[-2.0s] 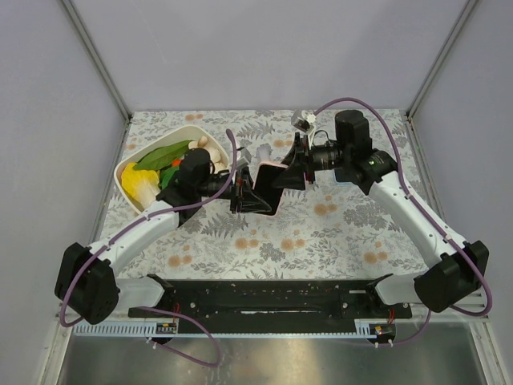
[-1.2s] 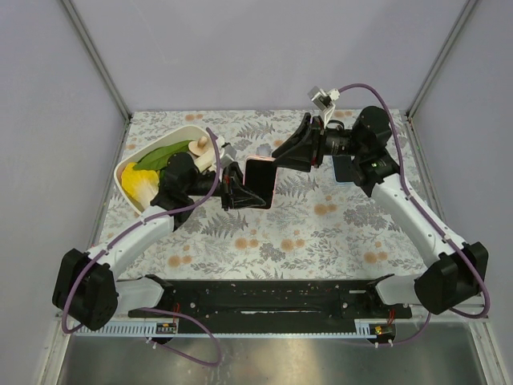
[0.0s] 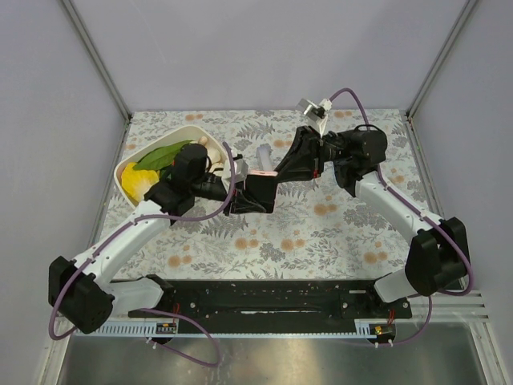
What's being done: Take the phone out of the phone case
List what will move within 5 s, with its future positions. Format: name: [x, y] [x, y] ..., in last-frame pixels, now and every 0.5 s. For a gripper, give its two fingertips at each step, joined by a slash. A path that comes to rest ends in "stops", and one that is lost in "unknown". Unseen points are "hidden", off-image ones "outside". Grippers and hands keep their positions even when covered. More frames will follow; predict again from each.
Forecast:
black phone: [260, 192] [260, 202] [260, 208] [258, 211] [255, 213] [252, 215] [251, 209] [249, 201] [249, 192] [246, 176] [245, 164]
pink phone case: [260, 192] [260, 201] [260, 208] [258, 210] [255, 212] [252, 214] [251, 207] [249, 199] [249, 190] [246, 174] [245, 162]
left gripper: [266, 211]/[264, 205] [263, 217]/[262, 211] [258, 219]/[259, 213] [254, 220]/[255, 215] [251, 222]/[252, 217] [247, 224]/[248, 219] [246, 222]/[247, 216] [246, 218]/[246, 211] [249, 210]/[248, 204] [251, 195]/[248, 191] [253, 184]/[250, 181]
right gripper: [274, 179]/[275, 171] [272, 192]/[271, 184] [270, 204]/[269, 196] [268, 206]/[266, 198] [266, 208]/[264, 199] [264, 209]/[261, 200] [262, 197]/[259, 188] [261, 180]/[257, 172] [263, 173]/[258, 166] [270, 138]/[261, 133] [270, 104]/[258, 93]

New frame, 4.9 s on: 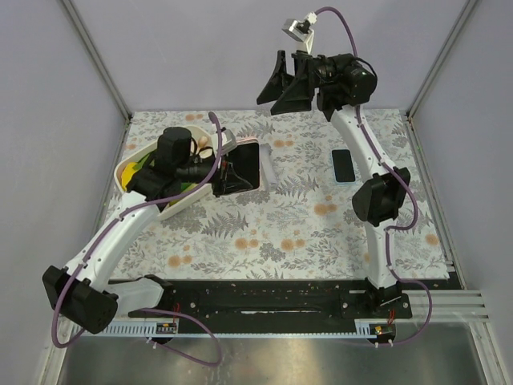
black phone: [244, 166] [246, 158] [245, 159] [246, 171] [252, 186] [256, 190] stops
pink phone case: [244, 164] [246, 156] [245, 158] [246, 169] [252, 184] [256, 189] stops
left gripper: [252, 187]/[249, 183] [255, 178]/[252, 175] [252, 179]/[249, 175] [249, 191]/[247, 186] [252, 203]/[251, 197] [254, 206]/[253, 200] stops
right gripper: [271, 113]/[256, 103] [269, 82]/[263, 72] [274, 122]/[272, 117] [283, 172]/[289, 144] [277, 204]/[273, 173] [276, 210]/[271, 178] stops

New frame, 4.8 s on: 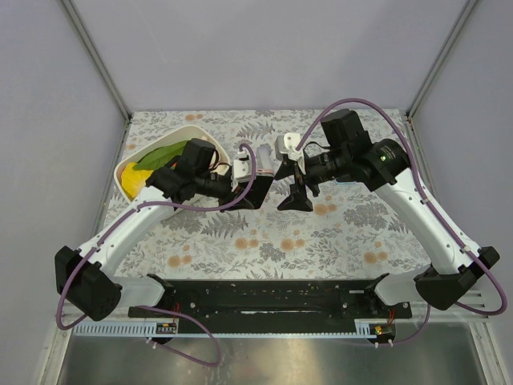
black phone: [256, 191] [256, 192] [257, 193] [259, 197] [258, 198] [256, 200] [255, 200] [253, 200] [254, 203] [259, 207] [264, 212]
pink phone case: [256, 189] [256, 190] [257, 191] [259, 195] [258, 196] [256, 199] [255, 199] [253, 198] [254, 201] [259, 205] [264, 209]
left gripper: [254, 207]/[253, 201] [254, 208]/[253, 202] [254, 209]/[254, 203] [256, 212]/[256, 206] [255, 213]/[255, 207] [254, 216]/[254, 210] [253, 216]/[252, 210] [251, 216]/[251, 210] [251, 215]/[250, 208] [254, 208]/[250, 195] [256, 201]/[251, 183]
right gripper: [277, 209]/[274, 178] [276, 207]/[273, 178] [275, 206]/[272, 177] [270, 206]/[269, 178] [265, 203]/[266, 179] [261, 200]/[263, 184] [260, 196]/[262, 182] [259, 192]/[261, 181] [259, 194]/[262, 186] [264, 201]/[266, 193] [268, 207]/[270, 199]

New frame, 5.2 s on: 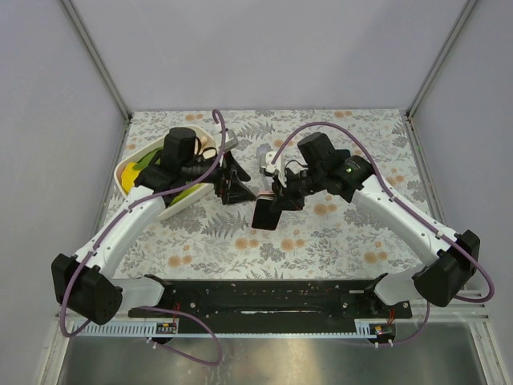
black phone: [266, 213] [267, 216] [267, 217] [268, 217] [269, 218] [270, 218] [267, 222] [272, 220] [281, 225] stops
pink phone case: [266, 211] [267, 214] [267, 214] [268, 216] [269, 216] [268, 213] [261, 206] [252, 214] [244, 224] [240, 226] [239, 228]
left gripper: [257, 198]/[251, 178] [262, 194]/[257, 179] [268, 197]/[263, 184] [270, 198]/[266, 187] [271, 198]/[267, 188] [269, 196]/[266, 193] [262, 192]/[260, 189] [253, 200]/[251, 197] [246, 209]/[244, 206] [240, 211]/[238, 208] [240, 212]/[237, 204]
right gripper: [270, 210]/[272, 202] [269, 213]/[272, 205] [269, 214]/[272, 206] [270, 214]/[272, 206] [271, 214]/[273, 206] [271, 214]/[274, 207] [274, 216]/[275, 210] [279, 213]/[281, 207] [285, 217]/[286, 212] stops

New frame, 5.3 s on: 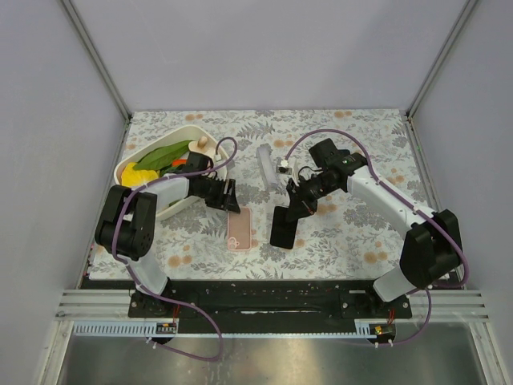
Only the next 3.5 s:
black phone: [284, 227] [292, 230] [305, 226] [311, 225] [311, 226] stops
left gripper: [240, 213]/[236, 202] [237, 207]/[233, 195] [234, 199]/[229, 186] stops
right gripper: [285, 221]/[287, 215] [293, 222]/[294, 216] [307, 217]/[307, 212] [315, 215]/[314, 210] [318, 215]/[315, 211] [321, 215]/[317, 212] [324, 215]/[318, 213] [325, 215]/[319, 213]

